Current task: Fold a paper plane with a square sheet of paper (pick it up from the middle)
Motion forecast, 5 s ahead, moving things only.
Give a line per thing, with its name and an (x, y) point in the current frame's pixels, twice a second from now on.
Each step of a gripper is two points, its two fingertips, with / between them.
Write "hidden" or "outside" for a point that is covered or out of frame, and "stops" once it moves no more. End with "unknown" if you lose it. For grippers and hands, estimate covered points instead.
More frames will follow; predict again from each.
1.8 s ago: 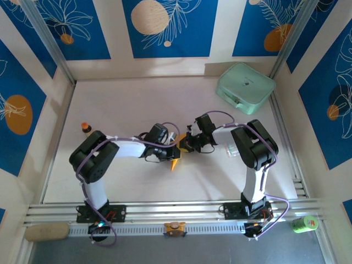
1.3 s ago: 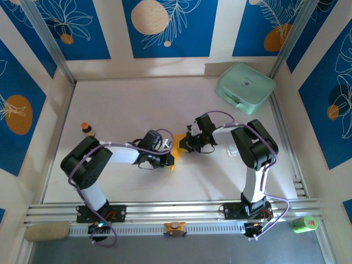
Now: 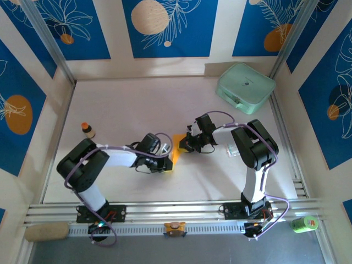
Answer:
orange folded paper: (178, 147) (178, 147) (178, 148) (179, 151) (179, 154) stops
robot's left gripper: (172, 170)/(173, 170) (174, 161)/(175, 160) (177, 155)/(178, 154) (177, 162)/(178, 162) (177, 164)/(177, 163) stops
robot's right gripper: (179, 148)/(180, 148) (179, 148)/(180, 148) (180, 148)/(180, 148) (190, 141)/(190, 141) (183, 154)/(183, 154) (187, 151)/(187, 151) (191, 145)/(191, 145) (196, 138)/(196, 138) (186, 149)/(186, 149) (181, 160)/(181, 160) (182, 154)/(182, 154)

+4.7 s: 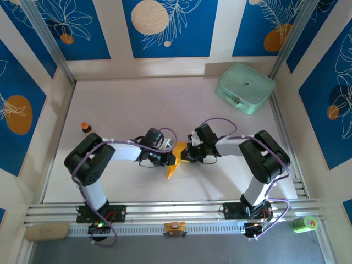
orange folded paper: (178, 155) (178, 155) (178, 155) (177, 155) (178, 154) (178, 153) (179, 153) (180, 153) (181, 154) (172, 146) (168, 146)
robot's left gripper: (176, 164)/(176, 164) (175, 165)/(175, 165) (182, 161)/(183, 161) (177, 167)/(177, 167) (169, 168)/(170, 168) (167, 160)/(171, 159) (169, 161)/(173, 161) (172, 162)/(175, 161) (177, 163)/(178, 163) (170, 150)/(170, 150) (163, 154)/(163, 154)
robot's right gripper: (181, 159)/(181, 159) (183, 154)/(183, 154) (183, 154)/(183, 154) (184, 154)/(184, 154) (184, 153)/(184, 153) (187, 155)/(189, 156) (186, 159)/(188, 160) (183, 160)/(184, 161) (182, 161)/(183, 161) (189, 151)/(190, 152) (190, 152)/(191, 153)

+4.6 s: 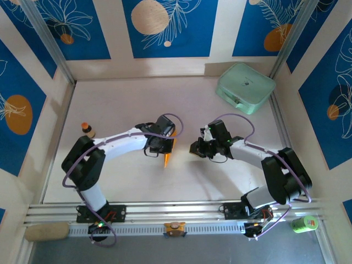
robot's left gripper: (167, 150)/(167, 150) (163, 155)/(163, 155) (162, 154)/(163, 154) (163, 155)/(164, 155) (163, 155)/(164, 155) (162, 155)/(165, 156) (162, 156)/(165, 157) (161, 157)/(167, 158) (160, 156)/(169, 157) (159, 156)/(168, 156) (157, 145)/(168, 145)
robot's right gripper: (190, 151)/(191, 152) (190, 152)/(191, 153) (190, 152)/(191, 153) (189, 153)/(191, 153) (189, 153)/(191, 154) (189, 153)/(191, 154) (189, 153)/(191, 154) (189, 153)/(191, 154) (189, 153)/(191, 154) (192, 149)/(193, 150) (203, 134)/(207, 136)

